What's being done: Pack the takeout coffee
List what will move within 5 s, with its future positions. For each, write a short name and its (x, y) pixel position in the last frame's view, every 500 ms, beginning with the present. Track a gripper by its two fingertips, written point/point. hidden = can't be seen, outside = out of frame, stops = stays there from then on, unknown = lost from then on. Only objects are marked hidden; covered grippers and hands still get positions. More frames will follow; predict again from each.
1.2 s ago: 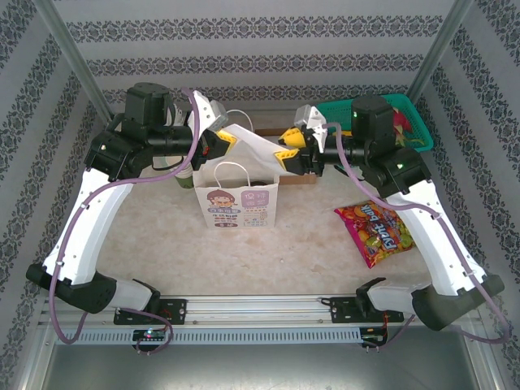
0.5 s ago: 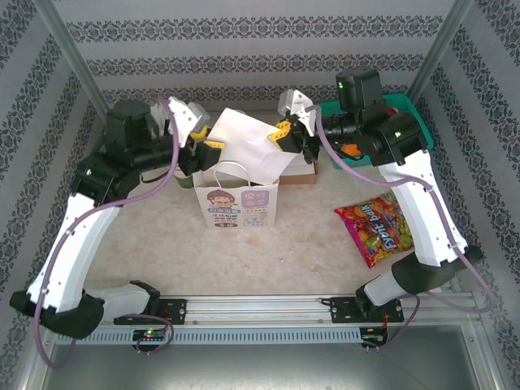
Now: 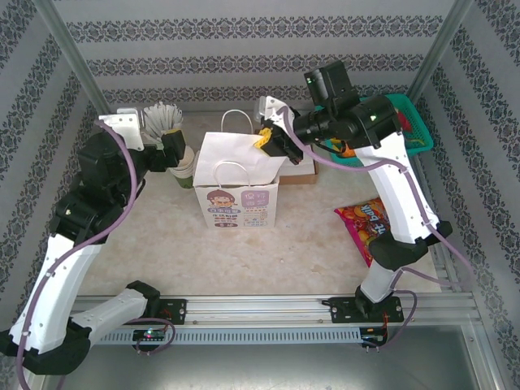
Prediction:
white paper napkin: (240, 160) (244, 163) (239, 167) (237, 172) (235, 176) (233, 180) (236, 182) (238, 184) (240, 185) stops
robot's left gripper: (138, 132)/(176, 132) (134, 140)/(172, 135) (143, 140)/(180, 137) (160, 132)/(196, 133) (173, 146)/(206, 151) (146, 146)/(183, 147) (144, 146)/(182, 146) (147, 149)/(184, 149) stops
robot's right gripper: (257, 147)/(257, 146) (258, 155)/(258, 154) (250, 163)/(250, 162) (248, 167)/(248, 166) (243, 171)/(243, 170) (241, 177)/(241, 176) (244, 181)/(244, 180) (240, 187)/(240, 187) (239, 192)/(239, 189) (242, 189)/(242, 184) (244, 189)/(244, 185)

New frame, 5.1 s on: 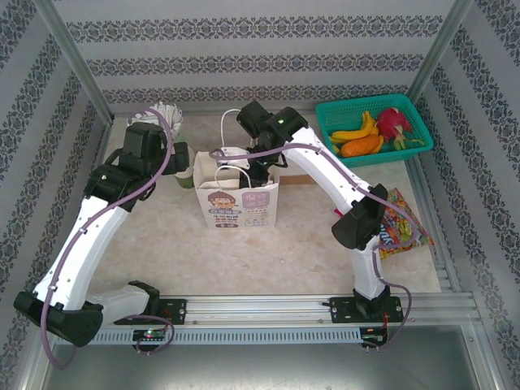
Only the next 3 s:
robot's left gripper: (143, 153)/(179, 150) (135, 169)/(169, 159) (110, 194)/(140, 178) (112, 211)/(139, 197) (145, 185)/(171, 181) (149, 187)/(177, 185) (147, 187)/(175, 185)
robot's right gripper: (242, 188)/(243, 181) (256, 168)/(265, 144) (323, 139)/(359, 132) (358, 181)/(387, 190) (346, 181)/(374, 187) (348, 175)/(376, 180) (342, 179)/(370, 182)

